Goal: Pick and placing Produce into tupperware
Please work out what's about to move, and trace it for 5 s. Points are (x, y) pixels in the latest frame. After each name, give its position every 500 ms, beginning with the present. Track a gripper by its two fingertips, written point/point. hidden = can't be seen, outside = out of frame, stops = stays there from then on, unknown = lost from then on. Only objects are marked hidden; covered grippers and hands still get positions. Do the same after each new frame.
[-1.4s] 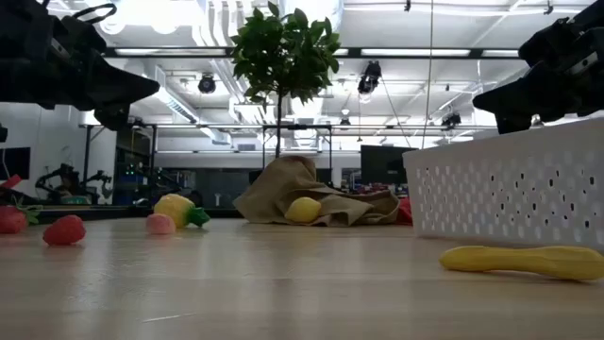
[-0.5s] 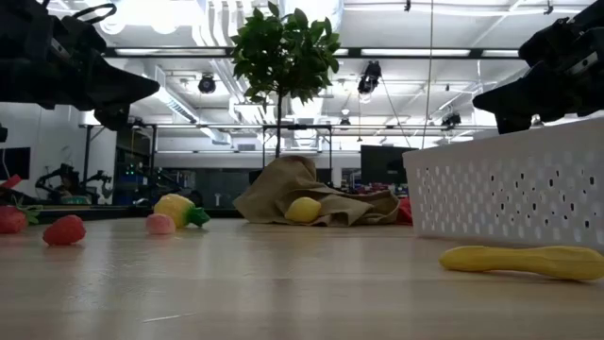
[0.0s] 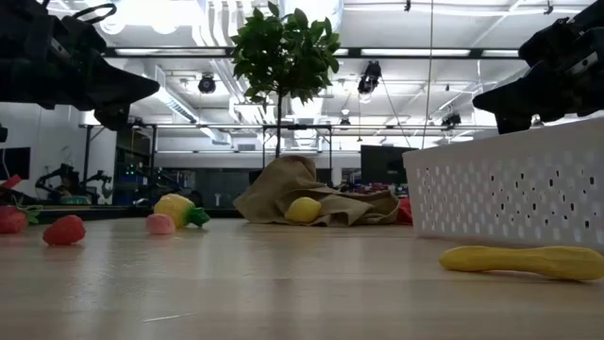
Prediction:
robot's left gripper: (154, 94)/(154, 94) (154, 94)/(154, 94) (154, 94)/(154, 94) (154, 94)/(154, 94) (154, 94)/(154, 94) (155, 64)/(155, 64) (162, 21)/(158, 13) (160, 2)/outside (162, 5)/outside outside outside
robot's right gripper: (474, 103)/(474, 103) (474, 103)/(474, 103) (474, 103)/(474, 103) (474, 103)/(474, 103) (474, 101)/(474, 101) (472, 57)/(472, 57) outside outside outside (467, 92)/(459, 107) (502, 185)/(494, 188)

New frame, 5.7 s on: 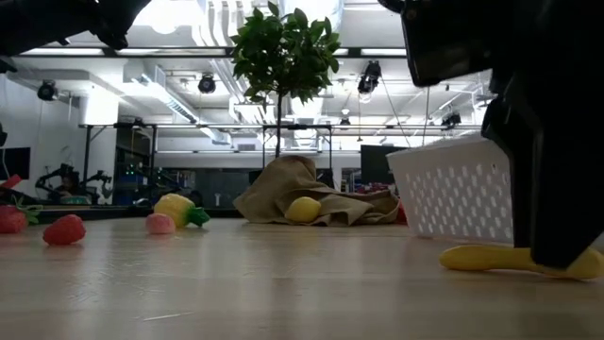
yellow toy squash: (525, 262) (525, 262) (525, 262) (525, 262) (525, 262) (525, 262) (525, 262) (525, 262) (532, 260) (515, 197) (453, 36)
white perforated basket: (504, 188) (511, 186) (510, 186) (510, 186) (510, 186) (510, 186) (510, 187) (512, 188) stops
robot's right gripper: (544, 264)/(525, 254) (515, 210)/(501, 214) (489, 209)/(482, 211) (568, 216)/(524, 218) (490, 76)/(464, 101) (484, 145)/(458, 142) (522, 219)/(488, 204) (557, 289)/(517, 260) (558, 287)/(541, 277) (507, 207)/(506, 206) (453, 26)/(453, 27)

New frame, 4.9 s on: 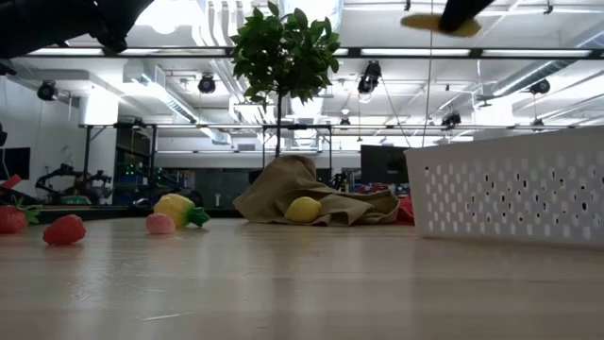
yellow toy squash: (442, 25) (499, 82) (538, 116) hidden (549, 227) stops
robot's right gripper: (446, 34)/(446, 35) (492, 82)/(493, 82) (564, 142)/(564, 142) (568, 151)/(568, 149) (472, 103)/(483, 104) (337, 57)/(348, 61) (311, 99)/(316, 97) (292, 130)/(297, 123) (290, 178)/(294, 169) (299, 204)/(302, 195) (297, 205)/(301, 197)

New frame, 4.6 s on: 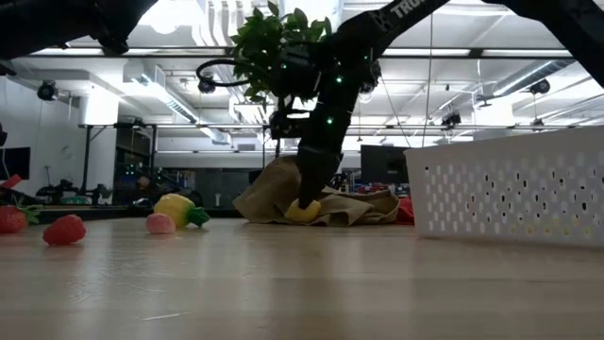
yellow lemon: (303, 210) (303, 210) (302, 210) (302, 210) (302, 210) (302, 210) (302, 210) (302, 210) (292, 178) (342, 71) (427, 81)
robot's right gripper: (300, 206)/(303, 197) (296, 205)/(300, 197) (294, 204)/(299, 198) (296, 224)/(300, 216) (291, 209)/(295, 203) (295, 212)/(299, 206) (298, 214)/(301, 208) (298, 213)/(302, 208) (287, 178)/(292, 177) (332, 83)/(338, 90) (431, 27)/(437, 39)

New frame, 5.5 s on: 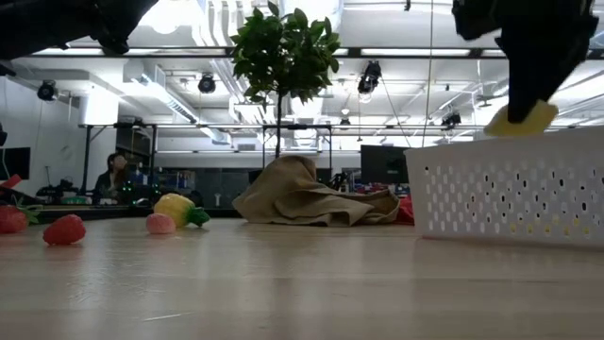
yellow lemon: (521, 119) (556, 165) (569, 192) (571, 205) stops
robot's left gripper: (156, 1)/outside (156, 2)/outside (156, 2)/outside (156, 2)/outside (157, 3)/outside (157, 5)/outside (158, 7)/outside (160, 11)/outside (161, 15)/(155, 2) stops
robot's right gripper: (514, 124)/(520, 126) (561, 173)/(563, 169) (563, 174)/(565, 168) (439, 95)/(447, 102) outside (259, 66)/(265, 87) (227, 23)/(235, 44) (379, 35)/(379, 35) (443, 60)/(443, 60) (453, 86)/(453, 86) (457, 95)/(457, 95)

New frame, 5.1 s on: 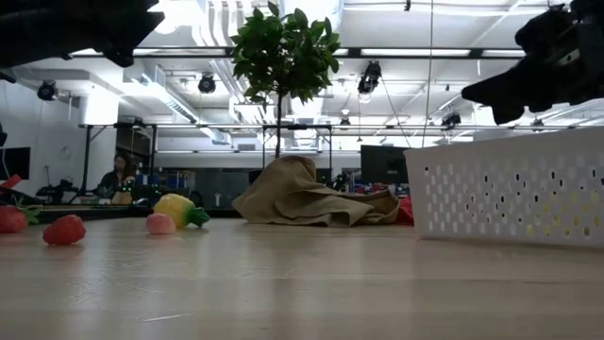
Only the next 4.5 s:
toy pineapple: (179, 212) (179, 212) (179, 212) (179, 212) (179, 212) (179, 212) (179, 212) (181, 212) (222, 178) (294, 115)
robot's left gripper: (164, 19)/(158, 5) (173, 35)/(167, 24) (189, 52)/(187, 42) (210, 73)/(207, 65) (206, 145)/(202, 149) (194, 187)/(185, 200) (188, 213)/(176, 230) (191, 209)/(182, 221) (214, 188)/(209, 196) (299, 99)/(298, 96)

